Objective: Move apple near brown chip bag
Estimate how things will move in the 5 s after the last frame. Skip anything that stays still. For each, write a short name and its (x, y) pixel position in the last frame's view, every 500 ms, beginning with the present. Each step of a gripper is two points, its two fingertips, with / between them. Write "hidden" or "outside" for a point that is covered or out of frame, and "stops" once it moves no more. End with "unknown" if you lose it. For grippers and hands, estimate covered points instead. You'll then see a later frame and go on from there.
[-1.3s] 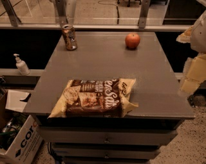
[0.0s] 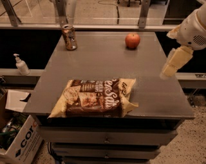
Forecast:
robot gripper: (163, 77)/(168, 35) (157, 70)/(164, 33) (151, 64)/(159, 32) (150, 65)/(159, 33) (145, 63)/(155, 33) (136, 59)/(148, 33) (130, 54)/(142, 33) (126, 51)/(139, 33) (124, 47)/(135, 34) (127, 43)/(133, 34) (129, 43)/(133, 35)

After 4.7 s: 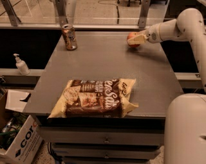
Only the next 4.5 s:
red apple: (134, 40) (136, 42) (140, 48) (143, 56) (143, 66) (139, 74) (138, 76) (137, 76) (136, 76) (137, 78)
brown chip bag: (95, 98) (95, 98) (95, 98) (95, 98) (95, 98) (93, 100) (92, 100) (91, 100) (91, 100) (90, 102)
robot gripper: (128, 42)/(133, 35) (131, 44)/(134, 37) (136, 50)/(139, 42) (140, 59)/(142, 49) (139, 71)/(141, 59) (136, 79)/(137, 65) (134, 82)/(135, 68) (133, 83)/(134, 68) (132, 82)/(134, 68) (136, 88)/(138, 63)

